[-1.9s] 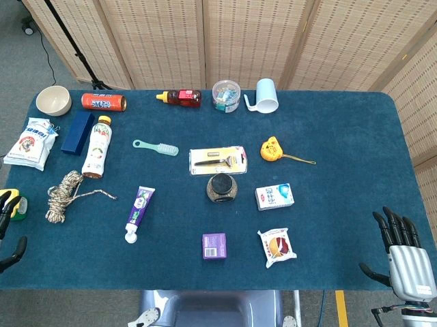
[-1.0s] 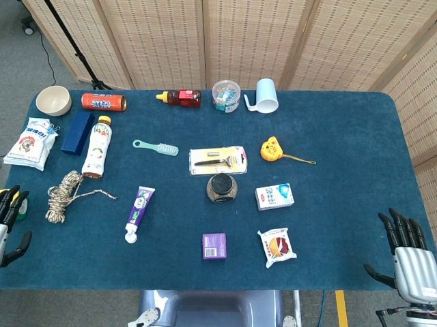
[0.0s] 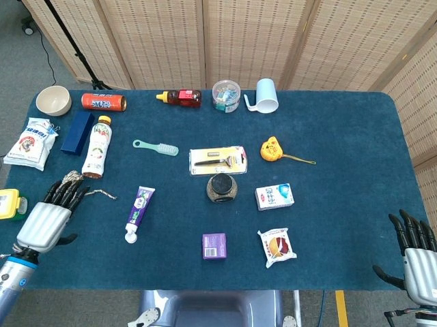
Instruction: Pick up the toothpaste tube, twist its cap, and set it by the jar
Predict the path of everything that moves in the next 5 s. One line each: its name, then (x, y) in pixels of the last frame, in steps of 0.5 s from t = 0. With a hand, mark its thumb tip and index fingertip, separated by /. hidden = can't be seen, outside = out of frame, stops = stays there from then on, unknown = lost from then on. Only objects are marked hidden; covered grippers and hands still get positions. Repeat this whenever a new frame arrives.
purple toothpaste tube: (139, 212) (139, 212) (139, 212) (141, 211) (146, 209) (147, 208) (147, 208) (154, 207) (166, 203) stops
left robot hand: (76, 235)/(89, 187) (98, 226)/(113, 183) (117, 225)/(133, 184) (127, 224)/(143, 183) (135, 219)/(152, 179) (132, 216)/(151, 179) (133, 216)/(154, 182) (152, 217)/(171, 187) (172, 215)/(190, 182) (166, 211)/(183, 176) (171, 211)/(188, 177)
right robot hand: (374, 266)/(390, 215) (374, 266)/(391, 215) (380, 268)/(397, 217) (382, 270)/(401, 219) (385, 272)/(405, 221) (386, 273)/(407, 222) (387, 274)/(408, 222) (390, 275)/(412, 224) (395, 277)/(418, 226) (395, 278)/(419, 227) (397, 279)/(422, 228)

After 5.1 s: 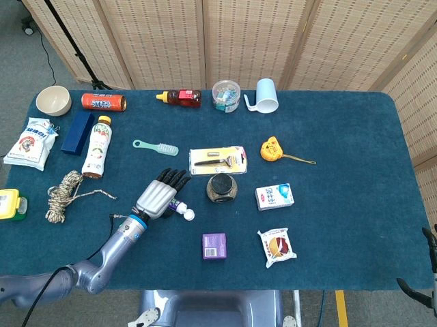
purple toothpaste tube: (169, 202) (171, 195) (174, 183) (177, 176) (179, 175) (179, 175) (177, 175) (168, 179) (155, 185) (156, 189) (157, 188)
left robot hand: (173, 211)/(190, 178) (176, 205)/(192, 175) (178, 192)/(192, 163) (176, 187)/(188, 161) (179, 184)/(189, 167) (182, 184)/(191, 169) (184, 188)/(192, 174) (174, 194)/(182, 182) (160, 200)/(168, 187) (164, 202)/(173, 190) (166, 200)/(179, 185)
right robot hand: (398, 279)/(423, 228) (400, 280)/(426, 229) (401, 281)/(428, 230) (402, 281)/(429, 230) (404, 282)/(432, 231) (407, 283)/(436, 233) (408, 283)/(436, 234) (405, 283)/(434, 233) stops

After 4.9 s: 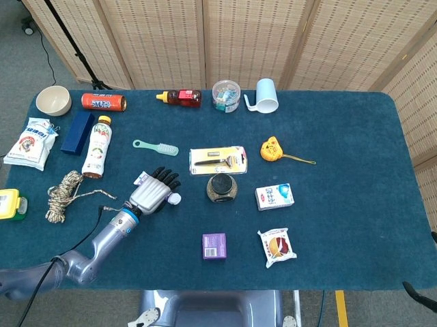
purple toothpaste tube: (157, 189) (156, 187) (152, 186) (150, 187) (152, 187) (154, 188) (149, 195) (147, 194) (154, 195) (167, 196) (184, 195)
left robot hand: (167, 200)/(180, 184) (165, 199)/(173, 187) (160, 197)/(167, 186) (157, 196)/(163, 185) (158, 194)/(164, 183) (160, 194)/(166, 183) (153, 201)/(161, 191) (150, 200)/(159, 190) (156, 201)/(167, 190) (169, 202)/(181, 190) (185, 201)/(198, 190)
right robot hand: (404, 283)/(432, 232) (404, 284)/(433, 234) (402, 283)/(430, 234) (402, 283)/(430, 233) (401, 281)/(428, 231) (395, 275)/(419, 223) (359, 260)/(372, 206) (308, 257)/(302, 213) (276, 258)/(264, 212) (257, 257)/(243, 210) (245, 256)/(229, 209)

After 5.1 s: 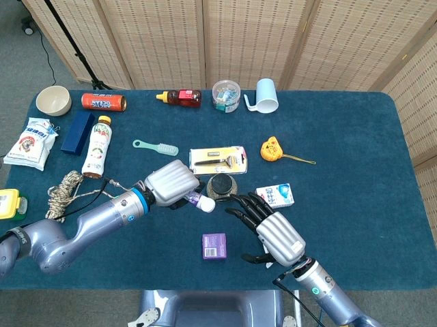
purple toothpaste tube: (188, 195) (199, 196) (203, 196) (201, 196) (199, 194) (190, 187) (185, 182) (187, 181) (197, 185) (208, 188) (214, 189)
left robot hand: (188, 200)/(201, 189) (199, 202)/(212, 190) (201, 200)/(214, 189) (201, 201)/(213, 189) (200, 200)/(211, 188) (191, 193)/(201, 182) (187, 188)/(196, 176) (190, 188)/(198, 175) (197, 191)/(207, 179) (208, 193)/(218, 180) (215, 195)/(225, 182)
right robot hand: (243, 256)/(226, 210) (242, 252)/(225, 206) (244, 253)/(227, 208) (241, 254)/(223, 209) (241, 254)/(224, 208) (250, 249)/(244, 196) (256, 238)/(259, 184) (272, 217)/(262, 179) (282, 202)/(264, 173) (271, 194)/(257, 169) (256, 188)/(247, 163)

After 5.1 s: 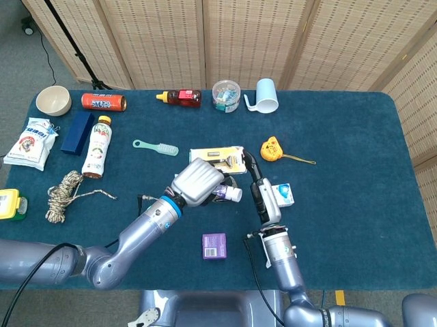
purple toothpaste tube: (215, 189) (217, 192) (219, 193) (222, 192) (221, 192) (221, 190) (223, 189) (224, 190) stops
left robot hand: (216, 196)/(226, 182) (219, 198)/(229, 184) (223, 199)/(233, 185) (225, 199)/(236, 184) (226, 199)/(236, 184) (225, 197)/(235, 182) (227, 196)/(237, 181) (229, 197)/(239, 182) stops
right robot hand: (253, 187)/(244, 161) (250, 179)/(244, 158) (249, 177)/(244, 156) (249, 175)/(243, 155) (247, 176)/(240, 158) (249, 174)/(241, 157) (250, 173)/(242, 156) (251, 173)/(243, 156) (255, 172)/(243, 155) stops

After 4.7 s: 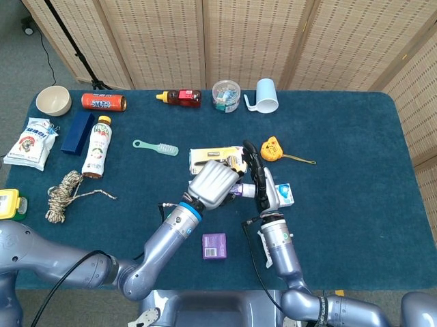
purple toothpaste tube: (226, 188) (227, 189) (228, 188) (221, 187) (201, 192) (186, 197) (204, 207) (202, 188) stops
left robot hand: (230, 196)/(240, 180) (231, 196)/(242, 181) (232, 196)/(244, 180) (225, 193)/(236, 178) (206, 200)/(215, 185) (192, 205)/(202, 191) (190, 205)/(204, 186) (171, 188)/(185, 166) (120, 183)/(134, 159) (68, 189)/(78, 166) (41, 205)/(50, 184)
right robot hand: (257, 172)/(244, 156) (256, 173)/(243, 157) (257, 173)/(243, 157) (259, 173)/(246, 156) (267, 170)/(258, 153) (276, 170)/(269, 149) (284, 167)/(279, 144) (296, 165)/(293, 134) (290, 180)/(308, 136) (308, 191)/(324, 139) (336, 206)/(350, 156)

